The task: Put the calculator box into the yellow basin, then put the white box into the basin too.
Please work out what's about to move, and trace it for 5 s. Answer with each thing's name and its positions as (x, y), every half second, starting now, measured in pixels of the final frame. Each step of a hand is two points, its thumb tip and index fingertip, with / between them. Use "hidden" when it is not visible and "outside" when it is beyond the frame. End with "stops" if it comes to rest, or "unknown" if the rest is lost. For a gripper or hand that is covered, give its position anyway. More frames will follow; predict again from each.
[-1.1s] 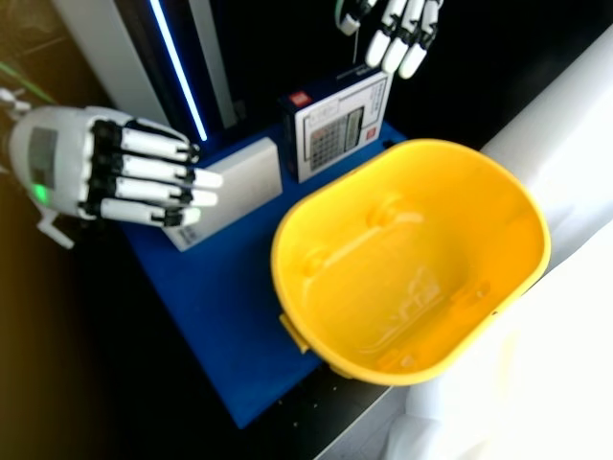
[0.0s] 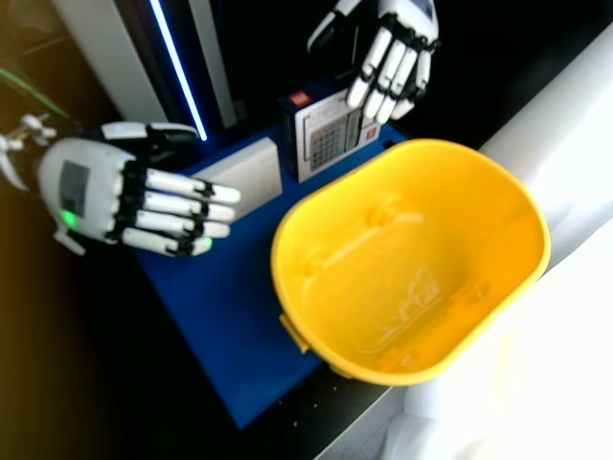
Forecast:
calculator box: (337, 123) (338, 122) (340, 121) (345, 92) (352, 56) (369, 44) (400, 66) (424, 98) (421, 169) (414, 235) (404, 266)
white box: (220, 194) (222, 191) (223, 189) (226, 177) (229, 163) (231, 156) (233, 159) (234, 161) (236, 159) (238, 155) (240, 137)
left robot hand: (196, 135)/(239, 195) (198, 154)/(235, 196) (199, 173)/(231, 197) (198, 166)/(229, 187) (196, 153)/(228, 173) (195, 147)/(229, 166) (198, 150)/(231, 170) (201, 152)/(233, 172) (203, 150)/(234, 171) (205, 146)/(236, 167) (205, 131)/(235, 147)
right robot hand: (310, 50)/(351, 104) (323, 60)/(349, 113) (335, 71)/(346, 122) (348, 50)/(363, 87) (361, 20)/(385, 41) (382, 7)/(411, 19) (414, 16)/(446, 34) (439, 38)/(471, 64) (432, 107)/(463, 151) (421, 159)/(487, 218) (423, 164)/(548, 228)

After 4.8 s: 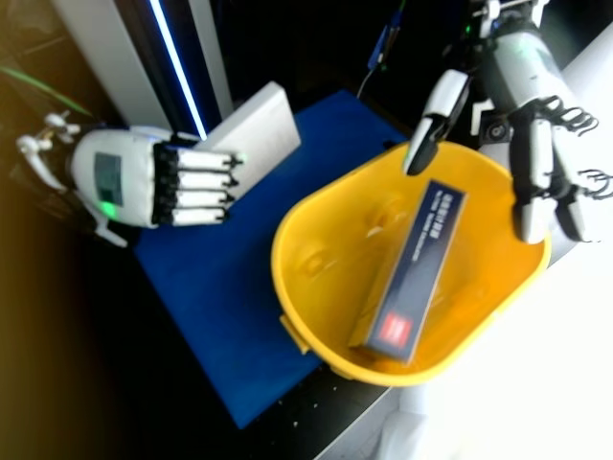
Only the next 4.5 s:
calculator box: (408, 272) (397, 257) (397, 257) (397, 257) (397, 257) (397, 257) (397, 257) (397, 257) (413, 262) (431, 274)
white box: (240, 151) (240, 115) (232, 116) (224, 118) (216, 119) (286, 126) (356, 133) (426, 140) (387, 199) (370, 240)
left robot hand: (206, 143)/(239, 161) (203, 113)/(231, 126) (193, 98)/(215, 116) (183, 82)/(198, 106) (172, 67)/(182, 96) (246, 82)/(271, 109) (319, 98)/(361, 121) (393, 113)/(450, 134) (382, 104)/(564, 122) (373, 49)/(611, 84)
right robot hand: (410, 173)/(530, 240) (442, 149)/(575, 212) outside outside outside outside outside outside outside outside

